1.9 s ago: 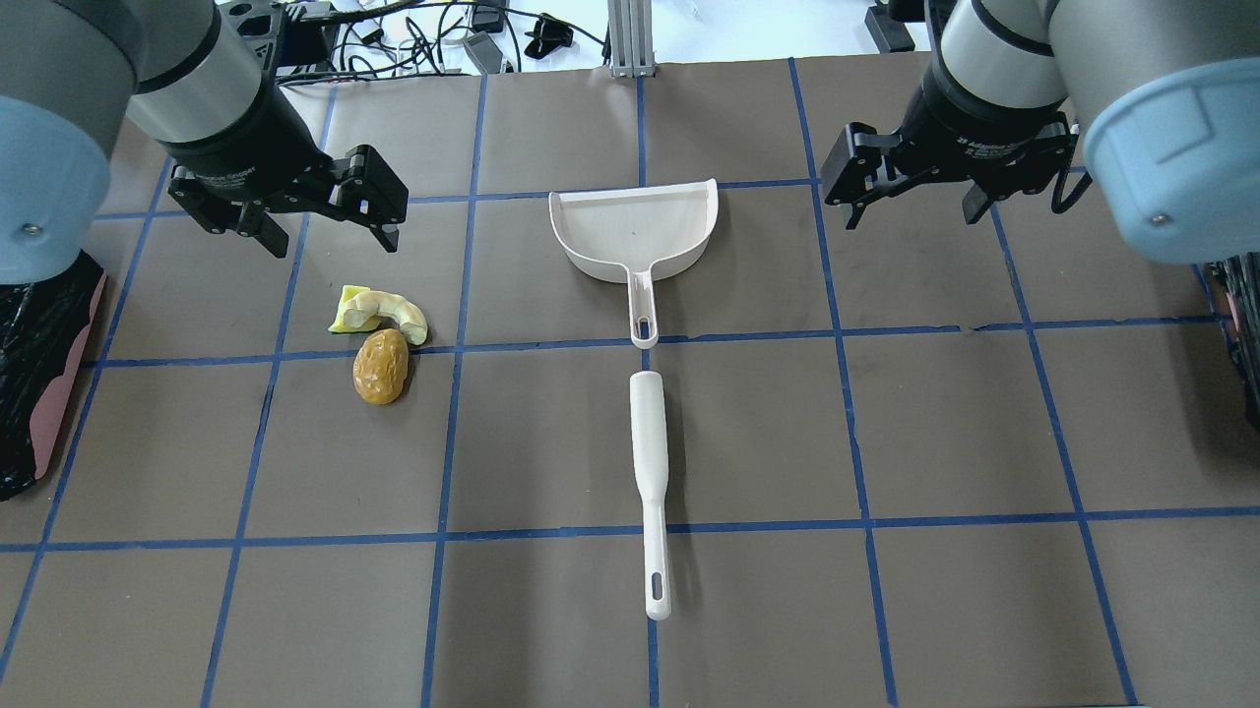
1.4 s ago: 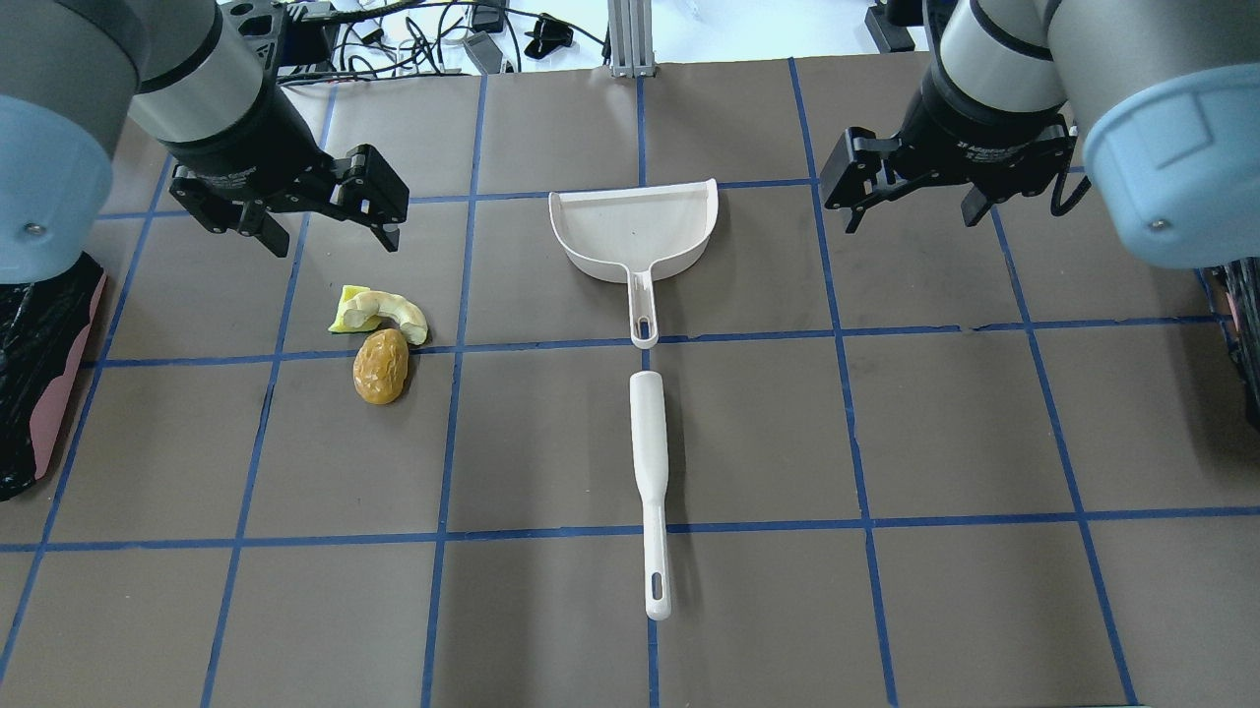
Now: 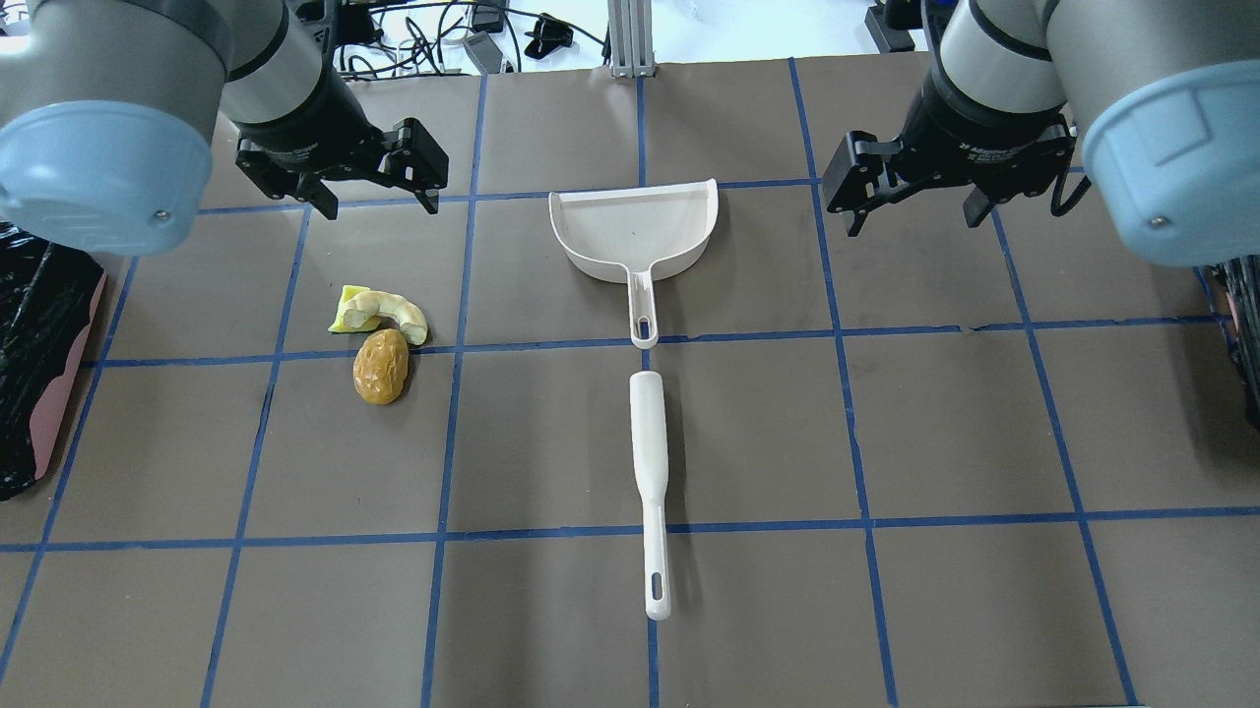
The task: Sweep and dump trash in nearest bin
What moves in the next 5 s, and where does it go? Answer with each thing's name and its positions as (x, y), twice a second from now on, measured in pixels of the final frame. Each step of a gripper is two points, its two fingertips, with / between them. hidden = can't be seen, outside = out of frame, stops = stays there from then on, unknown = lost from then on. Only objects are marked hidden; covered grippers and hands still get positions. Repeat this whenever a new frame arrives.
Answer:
white dustpan: (636, 240) (636, 240) (636, 240) (636, 240) (636, 240) (636, 240) (636, 240) (668, 238) (672, 226) (630, 176) (522, 132)
white hand brush: (652, 488) (652, 488) (652, 488) (652, 488) (652, 488) (652, 488) (654, 490) (656, 490) (660, 494) (678, 505) (645, 492)
robot's left gripper: (342, 212)/(434, 207) (370, 212)/(461, 209) (449, 228)/(535, 230) (545, 254)/(625, 259) (591, 281)/(665, 290) (611, 310)/(679, 320) (618, 324)/(674, 333) (633, 328)/(662, 333) (631, 291)/(659, 296) (565, 218)/(590, 226) (457, 165)/(482, 176)
robot's right gripper: (854, 227)/(964, 220) (767, 337)/(876, 333) (637, 520)/(734, 514) (630, 590)/(711, 586) (625, 586)/(701, 585) (627, 580)/(690, 579) (642, 584)/(677, 583) (647, 585)/(671, 585) (646, 588)/(671, 590) (634, 590)/(657, 601) (605, 572)/(626, 586)

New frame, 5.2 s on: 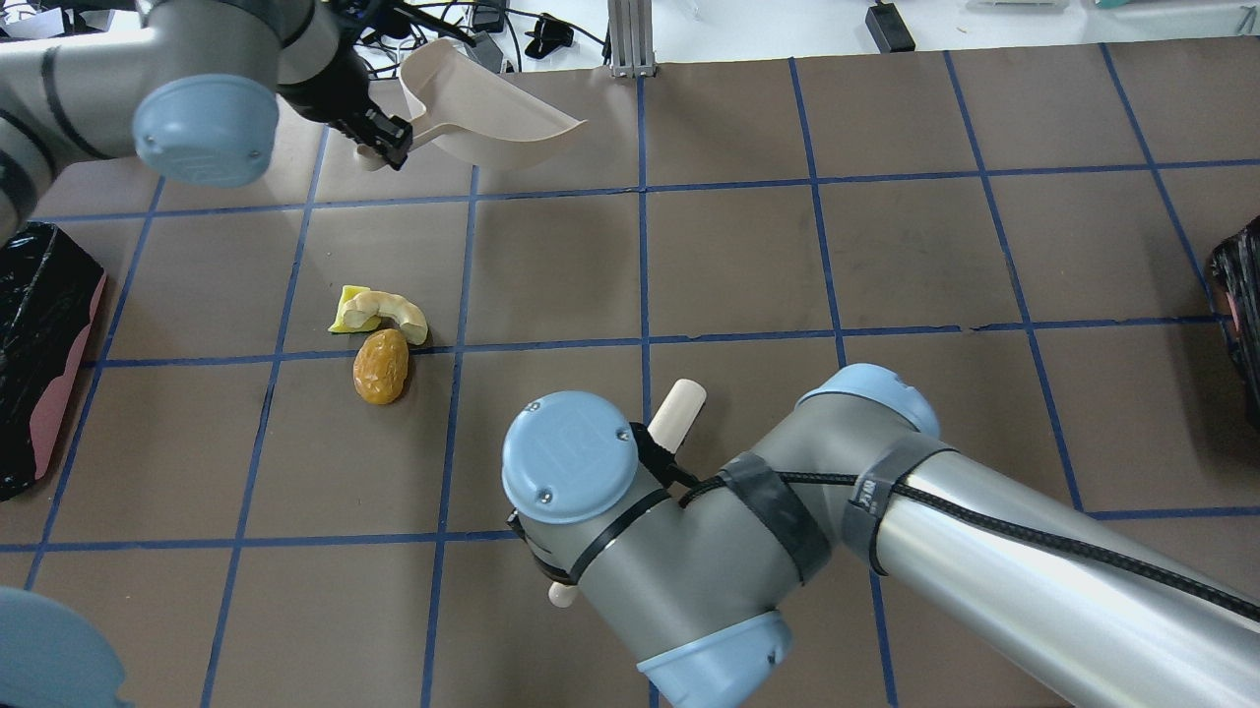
white dustpan: (475, 114) (324, 140) (205, 220) (209, 298) (225, 327) (239, 325) (254, 313) (259, 309) (256, 311) stops
white hand brush: (630, 486) (538, 484) hidden hidden (360, 464) hidden hidden hidden hidden hidden hidden
robot's left gripper: (381, 150)/(405, 163) (188, 162)/(208, 179) (41, 238)/(52, 258) (52, 297)/(51, 322) (78, 307)/(71, 332) (102, 311)/(95, 335) (127, 305)/(122, 328) (142, 303)/(138, 326) (142, 302)/(137, 325) (119, 311)/(113, 333) (126, 307)/(118, 329)
robot's right gripper: (570, 566)/(590, 579) (450, 559)/(469, 574) (368, 544)/(385, 560) (326, 528)/(342, 544) (299, 528)/(315, 544) (273, 513)/(289, 528) (278, 509)/(294, 523) (306, 501)/(323, 514) (300, 500)/(317, 512) stops

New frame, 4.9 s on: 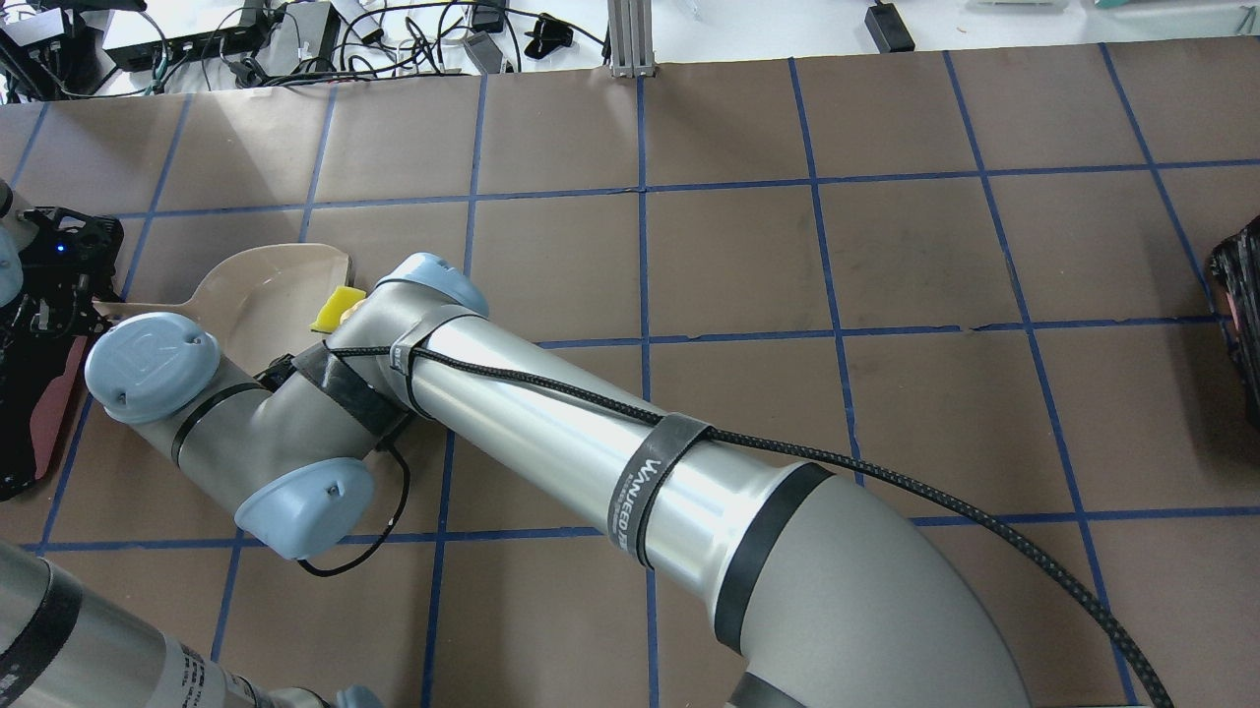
white hand brush: hidden hidden hidden (329, 421) (313, 410) (302, 399) (333, 375) (347, 333) (344, 324) (328, 329) (307, 334)
robot's right gripper: (291, 500)/(308, 513) (290, 500)/(307, 512) (282, 501)/(300, 513) (262, 508)/(285, 514) (262, 505)/(286, 503) (274, 503)/(300, 501) (280, 470)/(302, 478) (300, 414)/(317, 428) (302, 401)/(318, 414) (285, 431)/(305, 438) (268, 451)/(292, 451)

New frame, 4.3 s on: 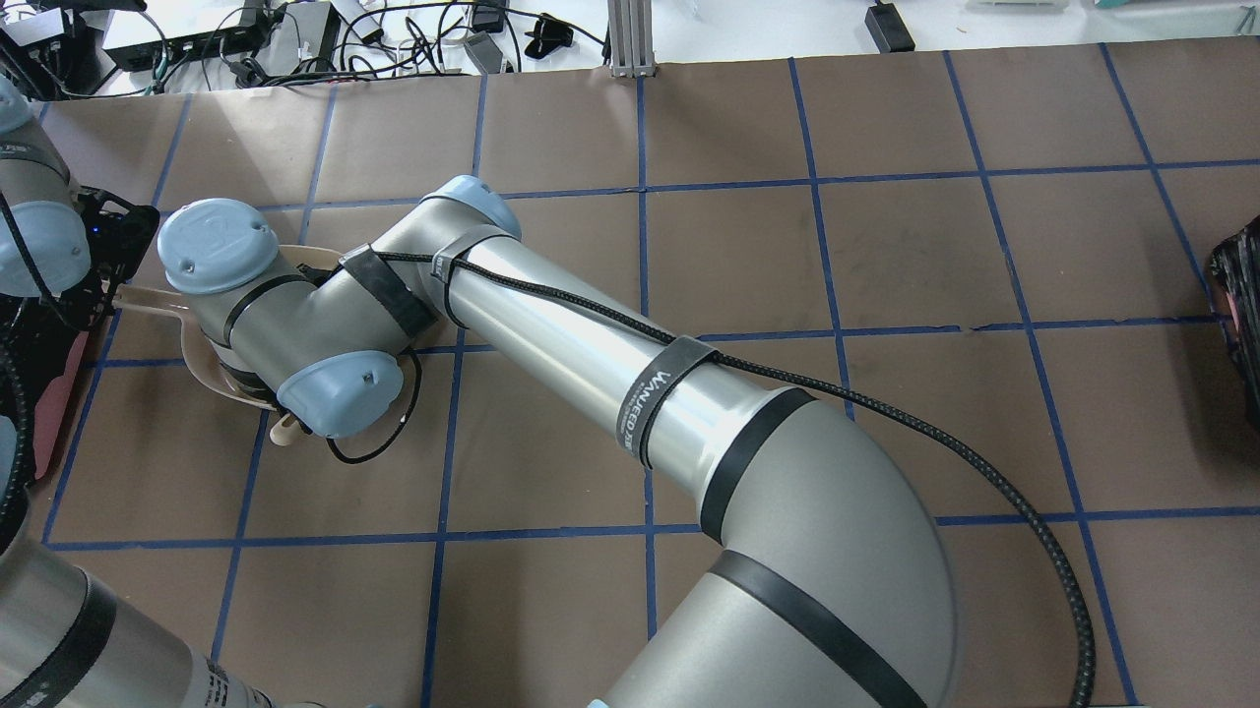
white dustpan: (256, 323) (256, 323) (256, 323) (256, 323) (274, 315) (260, 305) (248, 290) (220, 267) (162, 233) (49, 219) hidden
white hand brush: (339, 326) (318, 332) (297, 337) (276, 342) (339, 340) (477, 374) (583, 414) (625, 441) (636, 459) (642, 468) (644, 471)
yellow sponge piece: hidden hidden hidden hidden (323, 267) (302, 256) (280, 242) (248, 218) (180, 188) (54, 178) hidden
golden-brown bread roll: hidden hidden hidden hidden hidden (256, 293) (243, 282) (213, 260) (153, 236) (41, 232) hidden
pale curved food piece: hidden hidden hidden hidden hidden (272, 342) (264, 329) (240, 306) (189, 277) (90, 268) hidden
robot's left gripper: (122, 288)/(112, 309) (123, 288)/(112, 310) (124, 289)/(113, 310) (125, 288)/(115, 309) (151, 283)/(141, 305) (135, 279)/(128, 301) (109, 275)/(105, 299) (73, 263)/(71, 287) (1, 255)/(6, 280) outside outside
robot's right gripper: (293, 413)/(311, 424) (276, 447)/(299, 450) (268, 457)/(292, 455) (247, 448)/(272, 449) (301, 438)/(325, 442) (442, 460)/(465, 463) (560, 502)/(584, 504) (613, 531)/(637, 532) (627, 550)/(650, 550) (635, 560)/(659, 560) (638, 565)/(662, 564)

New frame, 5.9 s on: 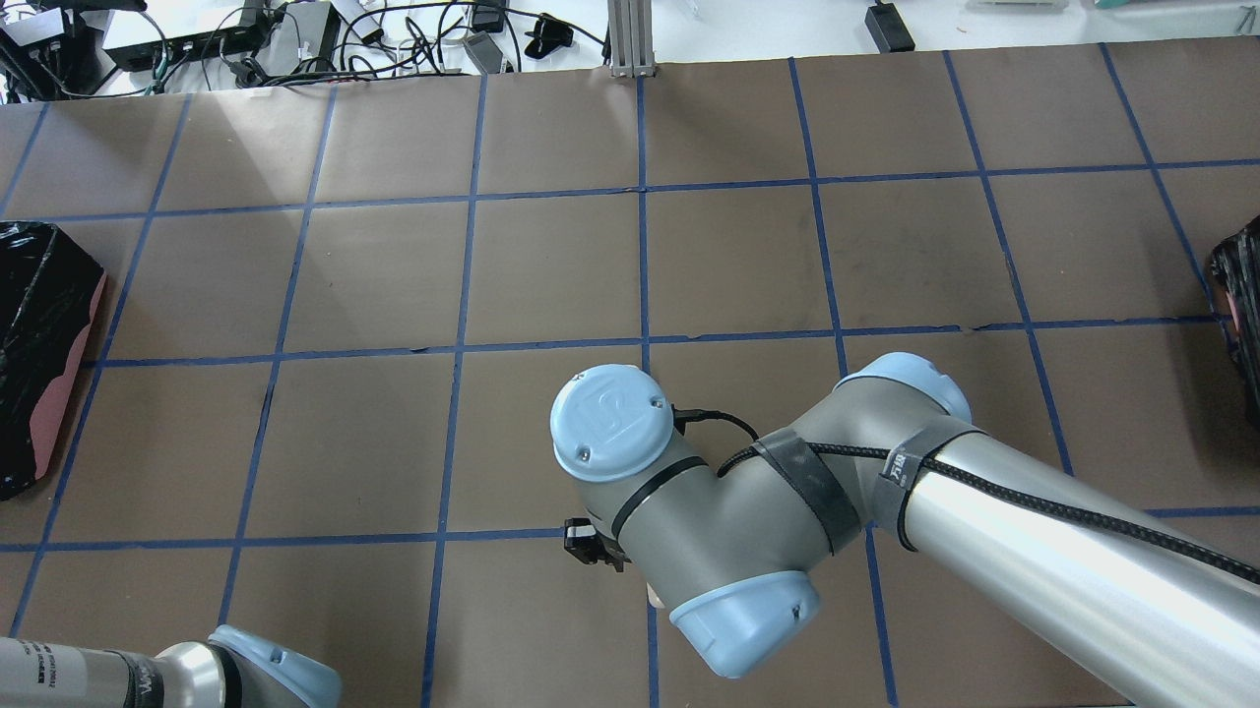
white dustpan: hidden hidden hidden hidden hidden (63, 151) (282, 126) (477, 150) (551, 183) (624, 216) (640, 232)
robot's left gripper: outside outside outside outside outside outside (131, 148)/(154, 167) (390, 196)/(417, 206) (518, 246)/(547, 252) (579, 273)/(608, 275) (600, 288)/(628, 291)
robot's right gripper: (624, 563)/(675, 562) (608, 535)/(672, 534) (554, 430)/(639, 428) (593, 354)/(693, 348) (765, 278)/(864, 266) (797, 257)/(904, 245) (853, 223)/(965, 218) (869, 206)/(982, 204) (876, 171)/(993, 168) stops

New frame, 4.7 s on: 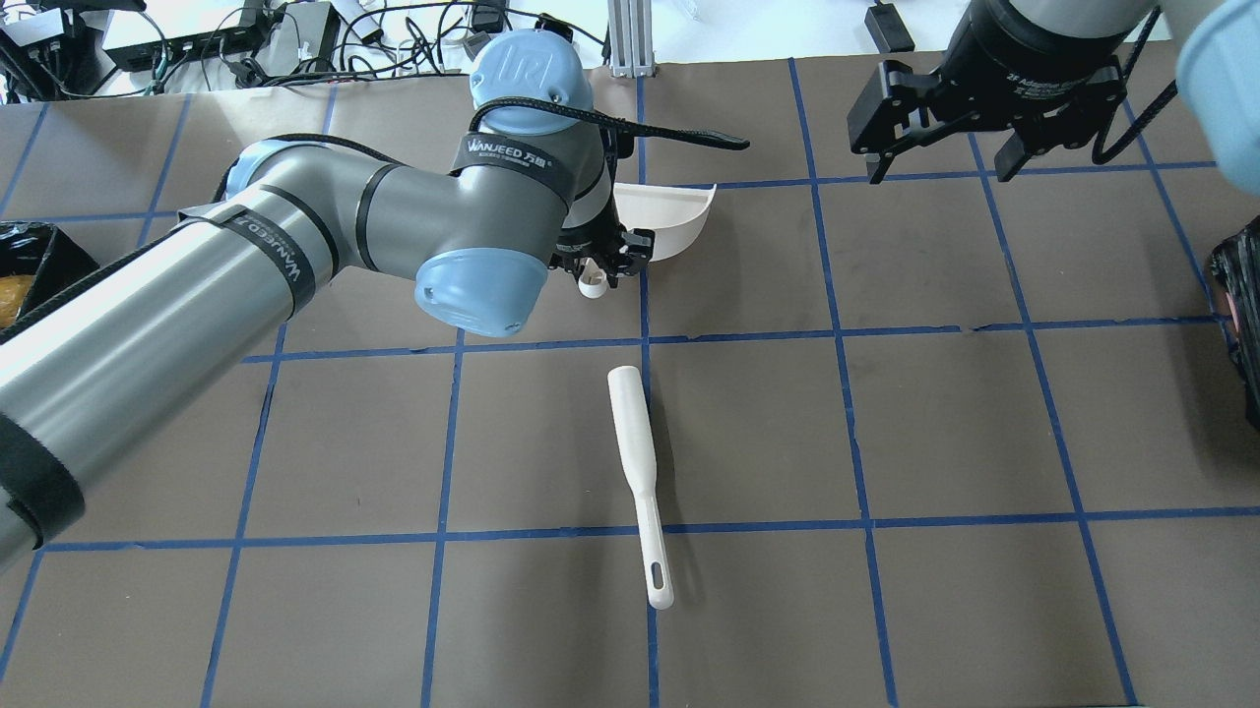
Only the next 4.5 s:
white dustpan: (632, 224) (644, 236) (653, 246) (653, 254) (651, 262) stops
robot's left gripper: (587, 278)/(615, 281) (608, 294)/(637, 296) (620, 303)/(648, 305) (626, 317)/(655, 319) (632, 329)/(660, 329) (606, 307)/(679, 306) (501, 222)/(585, 216) (344, 187)/(435, 180) (258, 228)/(352, 220) (248, 239)/(344, 232)
robot's right gripper: (876, 172)/(994, 171) (876, 181)/(994, 180) (876, 183)/(993, 181) (875, 188)/(991, 186) (871, 190)/(986, 188) (873, 199)/(988, 197) stops

